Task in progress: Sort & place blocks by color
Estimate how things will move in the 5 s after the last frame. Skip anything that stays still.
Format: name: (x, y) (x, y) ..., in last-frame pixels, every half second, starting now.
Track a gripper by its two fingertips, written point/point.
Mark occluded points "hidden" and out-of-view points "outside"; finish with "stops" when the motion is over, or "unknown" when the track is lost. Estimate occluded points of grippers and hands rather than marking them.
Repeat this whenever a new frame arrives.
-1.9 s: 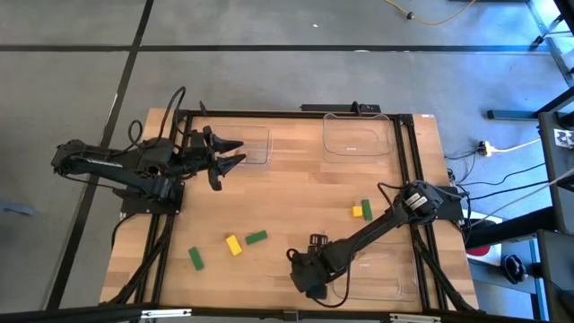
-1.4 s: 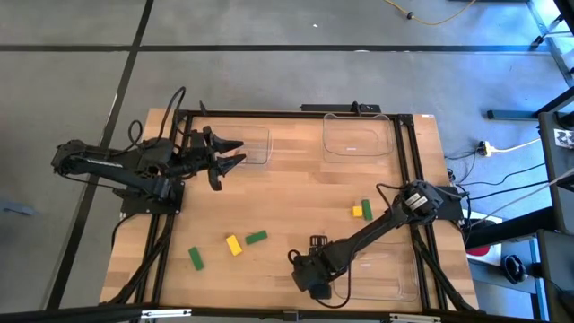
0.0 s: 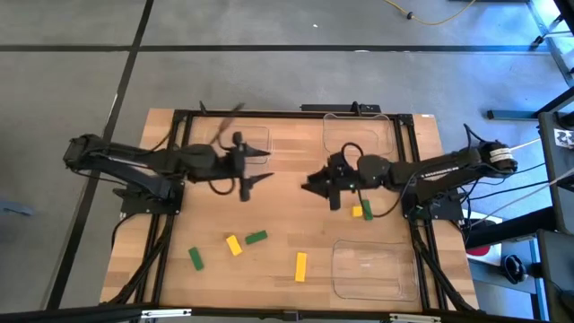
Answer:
natural wooden block: (303, 180) (295, 167) (291, 168) (291, 169) (265, 159) (240, 150) (234, 149) stops
robot's left gripper: (271, 155)/(274, 173) (296, 160)/(295, 178) (297, 160)/(297, 175) (295, 166)/(295, 174) (259, 143)/(261, 152) (240, 145)/(241, 153) (242, 140)/(244, 147) (249, 138)/(252, 142) stops
robot's right gripper: (302, 187)/(302, 181) (295, 171)/(295, 167) (291, 172)/(291, 168) (291, 173)/(291, 167) (310, 162)/(313, 150) (323, 161)/(324, 141) (323, 161)/(324, 141) (323, 161)/(324, 141) (322, 158)/(325, 140) (322, 154)/(326, 141) (322, 151)/(327, 139)

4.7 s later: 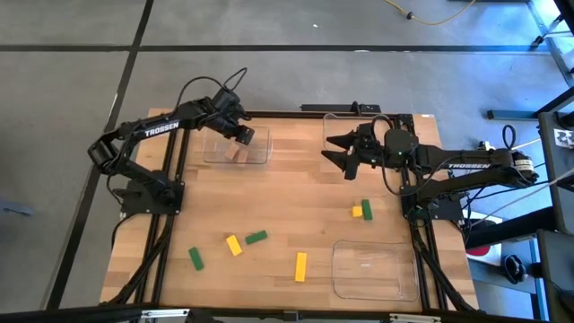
natural wooden block: (232, 152) (232, 152) (232, 152) hidden hidden hidden (210, 149) hidden hidden hidden hidden
small clear plastic container: (238, 145) (238, 145) (238, 145) (238, 145) (230, 145) (224, 145) stops
robot's left gripper: (244, 136)/(249, 138) (243, 137)/(248, 138) (242, 138)/(247, 139) (237, 151)/(242, 152) (225, 158)/(231, 159) (225, 157)/(235, 159) (232, 135)/(241, 138) (244, 139)/(245, 151) (246, 147)/(246, 162) (245, 141)/(247, 156) (244, 138)/(247, 152)
robot's right gripper: (322, 152)/(327, 139) (322, 152)/(327, 139) (322, 156)/(329, 146) (323, 155)/(330, 145) (323, 155)/(330, 145) (323, 155)/(330, 145) (322, 154)/(329, 144) (322, 156)/(325, 142) (322, 161)/(324, 143) (355, 204)/(358, 187) (358, 219)/(357, 201)

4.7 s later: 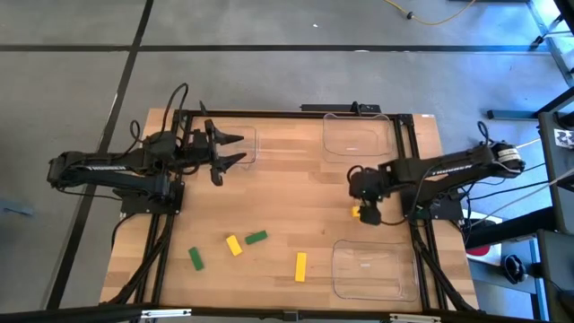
small yellow cube: (357, 212) (357, 212) (342, 206) (327, 201) (299, 167) (298, 170) (324, 118) hidden hidden hidden hidden
robot's left gripper: (244, 138)/(247, 153) (244, 137)/(247, 151) (243, 136)/(246, 150) (243, 137)/(246, 151) (250, 151)/(250, 166) (251, 152)/(251, 167) (251, 150)/(252, 164) stops
robot's right gripper: (358, 213)/(359, 196) (356, 217)/(355, 199) (357, 220)/(355, 203) (340, 213)/(340, 205) (294, 174)/(296, 167) (294, 176)/(295, 169) (320, 124)/(325, 118) (358, 135)/(365, 133) (358, 145)/(365, 146) (361, 152)/(368, 152) (360, 152)/(367, 152)

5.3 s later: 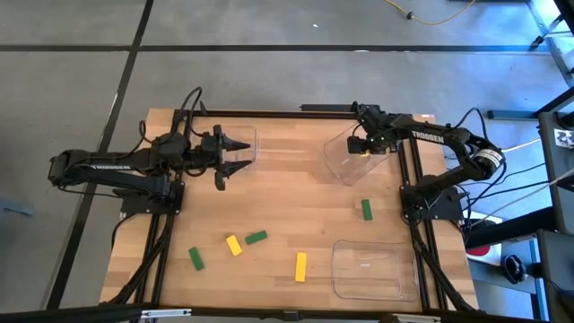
deep clear plastic container: (357, 151) (352, 150) (351, 150) (351, 151) (351, 151) (351, 151) (347, 140) stops
robot's right gripper: (359, 153)/(368, 153) (357, 153)/(365, 154) (356, 149)/(364, 150) (340, 138)/(345, 138) (331, 193)/(331, 193) (338, 188)/(338, 188) (327, 161)/(327, 161) (329, 158)/(329, 158) (334, 158)/(334, 158) stops

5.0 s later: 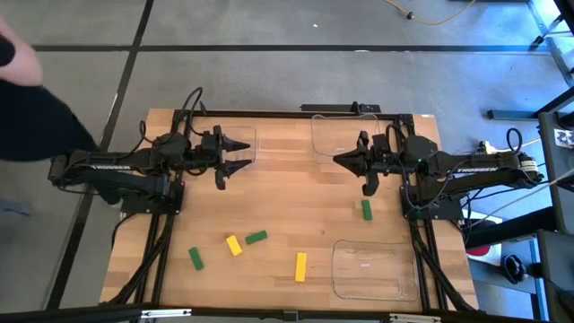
yellow rectangular block: (234, 245) (234, 245) (234, 245) hidden hidden (236, 246) (236, 246) (234, 233) (241, 193) (250, 165) (261, 169)
robot's left gripper: (250, 147)/(252, 160) (250, 147)/(252, 161) (241, 198)/(235, 213) (238, 239)/(226, 249) (237, 240)/(226, 248) (240, 236)/(228, 244) (240, 236)/(229, 244) (239, 226)/(234, 231) (240, 189)/(239, 197) (250, 166)/(250, 173) (260, 171)/(261, 178)
robot's right gripper: (334, 159)/(334, 158) (334, 159)/(334, 158) (334, 159)/(334, 157) (333, 159)/(333, 158) (333, 160)/(333, 158) (333, 160)/(333, 158) (333, 160)/(333, 158) (333, 159)/(333, 158) (332, 160)/(332, 158) (320, 158)/(320, 155) (294, 178)/(296, 160)

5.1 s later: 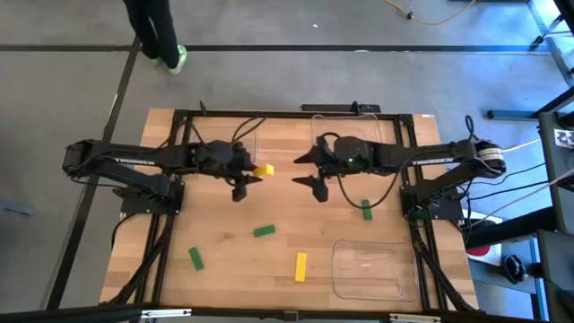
yellow rectangular block: (264, 170) (267, 173) (269, 172) (278, 177) (280, 176) (284, 174) (309, 156) (335, 117) (336, 112) (337, 106) (338, 103)
robot's left gripper: (261, 172)/(262, 179) (266, 174)/(266, 181) (268, 172)/(268, 179) (277, 176)/(277, 183) (278, 175)/(278, 183) (278, 173)/(279, 184) (265, 153)/(266, 166) (265, 149)/(266, 162) stops
robot's right gripper: (292, 180)/(294, 162) (288, 184)/(289, 167) (284, 186)/(283, 168) (279, 185)/(280, 168) (279, 182)/(280, 171) (281, 181)/(281, 173) (306, 163)/(307, 155) (335, 131)/(338, 123) (331, 149)/(334, 142) (328, 127)/(332, 119) (333, 135)/(337, 128)

